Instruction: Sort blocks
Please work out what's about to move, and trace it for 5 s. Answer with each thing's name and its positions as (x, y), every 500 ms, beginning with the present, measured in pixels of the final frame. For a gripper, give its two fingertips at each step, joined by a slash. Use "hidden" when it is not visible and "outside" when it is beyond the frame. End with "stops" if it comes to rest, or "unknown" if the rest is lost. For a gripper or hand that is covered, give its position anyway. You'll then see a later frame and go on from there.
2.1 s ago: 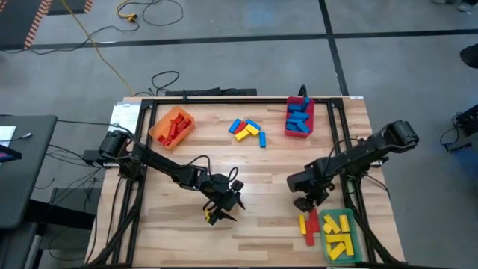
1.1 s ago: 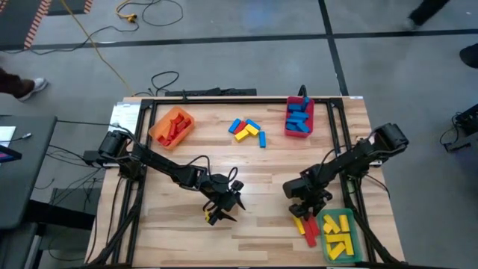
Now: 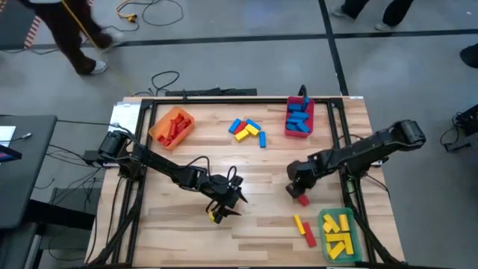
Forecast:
red block: (301, 197) (286, 182) (272, 166) (257, 150) (254, 153) (250, 156) (247, 158) (233, 150) (219, 141) (192, 129) (175, 124)
robot's left gripper: (247, 206)/(240, 217) (255, 182)/(254, 195) (253, 160)/(257, 172) (254, 148)/(259, 159) (252, 148)/(256, 156) (254, 152)/(255, 154) (253, 154)/(254, 156) (251, 153)/(252, 155) (229, 141)/(230, 144) (185, 122)/(186, 124) (170, 123)/(172, 125)
robot's right gripper: (295, 194)/(300, 190) (273, 173)/(277, 169) (262, 153)/(265, 147) (257, 149)/(260, 144) (250, 151)/(253, 145) (251, 156)/(254, 150) (252, 160)/(254, 154) (253, 164)/(255, 157) (255, 169)/(259, 159) (262, 171)/(266, 162) (268, 183)/(271, 174)

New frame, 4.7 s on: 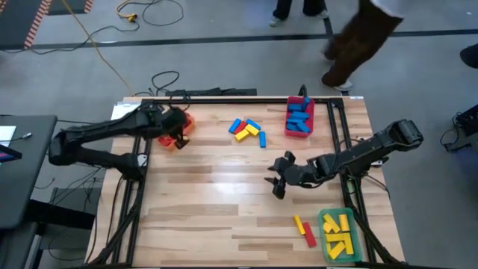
blue block: (262, 139) (262, 139) (262, 139) (262, 139) (262, 139) (261, 138) (261, 137) (263, 142) (276, 163) hidden hidden
robot's left gripper: (180, 123)/(181, 125) (165, 124)/(167, 126) (164, 128)/(167, 131) (175, 127)/(179, 132) (200, 139)/(202, 146) (208, 153)/(209, 161) (209, 157)/(209, 165) (209, 159)/(210, 167) (210, 161)/(210, 169) stops
robot's right gripper: (264, 177)/(268, 168) (267, 178)/(270, 169) (261, 167)/(264, 157) (265, 145)/(270, 138) (261, 146)/(266, 139) (260, 142)/(266, 136) (258, 141)/(265, 135) (263, 152)/(269, 145) (272, 158)/(277, 150) (277, 167)/(283, 159) (277, 168)/(282, 161)

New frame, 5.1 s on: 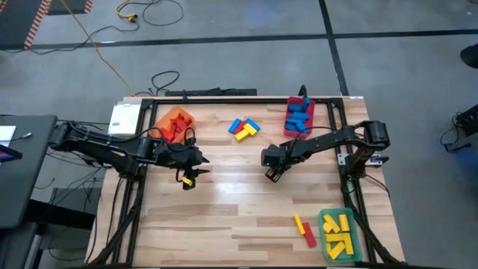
robot's left gripper: (209, 163)/(209, 171) (207, 158)/(207, 167) (207, 158)/(207, 167) (207, 158)/(207, 167) (207, 158)/(207, 167) (207, 158)/(207, 167) (207, 158)/(207, 167) (208, 158)/(208, 166) (212, 154)/(212, 163) (230, 141)/(233, 151) (238, 133)/(243, 143)
robot's right gripper: (276, 167)/(281, 161) (278, 154)/(280, 151) (292, 134)/(294, 131) (301, 124)/(304, 122) (301, 124)/(304, 122) (301, 124)/(304, 122) (300, 122)/(303, 121) (296, 122)/(301, 119) (293, 123)/(302, 118) (285, 135)/(293, 127) (287, 146)/(294, 136)

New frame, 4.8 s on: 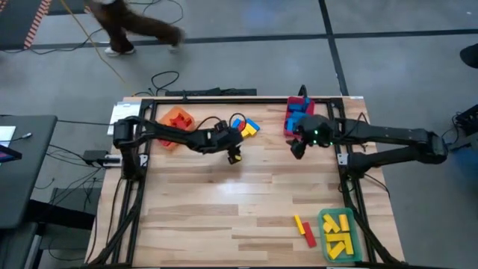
yellow block: (242, 135) (242, 135) (245, 137) (261, 170) (272, 184) (275, 185) (281, 187) (306, 198) (335, 217) (342, 224) (342, 230)
robot's left gripper: (236, 136)/(240, 146) (238, 135)/(243, 145) (242, 138)/(244, 143) (256, 166)/(256, 172) (271, 183)/(269, 190) (273, 185)/(271, 192) (273, 185)/(271, 191) (265, 184)/(262, 196) (268, 200)/(260, 211) (256, 156)/(254, 168) (236, 133)/(238, 143)
robot's right gripper: (286, 142)/(293, 133) (287, 155)/(293, 145) (289, 163)/(294, 152) (291, 183)/(294, 170) (282, 192)/(284, 178) (276, 194)/(278, 180) (278, 189)/(278, 183) (308, 202)/(309, 195) (341, 224)/(343, 218) (347, 233)/(350, 228) (344, 243)/(347, 237)

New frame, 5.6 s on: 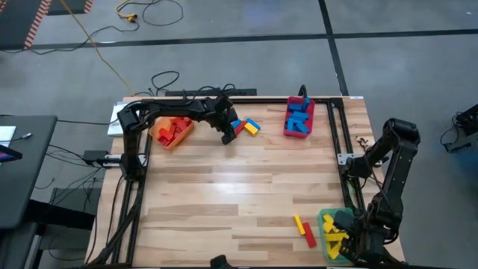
red block: (240, 128) (238, 128) (236, 129) (235, 129) (236, 130) (237, 130) (224, 128) (203, 124) hidden hidden hidden
robot's left gripper: (234, 130)/(236, 138) (229, 122)/(233, 131) (222, 114)/(226, 123) (226, 125)/(230, 134) (232, 125)/(236, 134) (230, 129)/(234, 135) (225, 130)/(226, 134) (200, 124)/(201, 129) (171, 128)/(173, 132) (158, 133)/(160, 137) (160, 136)/(163, 140)
robot's right gripper: (345, 248)/(350, 237) (344, 246)/(349, 235) (343, 246)/(348, 235) (341, 245)/(346, 234) (339, 244)/(344, 233) (337, 242)/(342, 231) (332, 239)/(336, 227) (324, 233)/(328, 222) (305, 225)/(309, 214) (297, 226)/(303, 215) (294, 226)/(300, 216)

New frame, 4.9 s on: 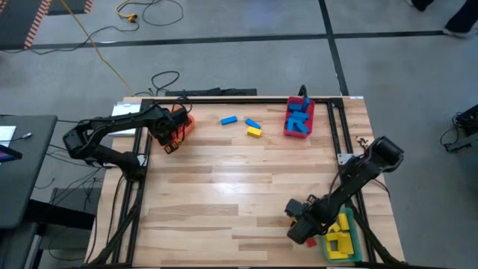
yellow block: (297, 223) hidden hidden hidden (292, 223) hidden hidden (292, 116) (303, 143) (329, 187) (331, 216)
robot's left gripper: (160, 136)/(162, 140) (161, 135)/(165, 140) (160, 129)/(166, 136) (164, 116)/(171, 123) (168, 118)/(174, 125) (176, 123)/(181, 131) (197, 132)/(201, 141) (221, 125)/(223, 133) (209, 132)/(210, 140) (215, 137)/(216, 146) (221, 133)/(221, 143)
robot's right gripper: (295, 225)/(301, 215) (293, 226)/(298, 217) (293, 225)/(297, 219) (292, 226)/(294, 222) (290, 224)/(291, 221) (286, 195)/(287, 192) (289, 142)/(291, 139) (291, 118)/(294, 116) (302, 146)/(303, 144) (330, 189)/(331, 186) (333, 216)/(334, 213)

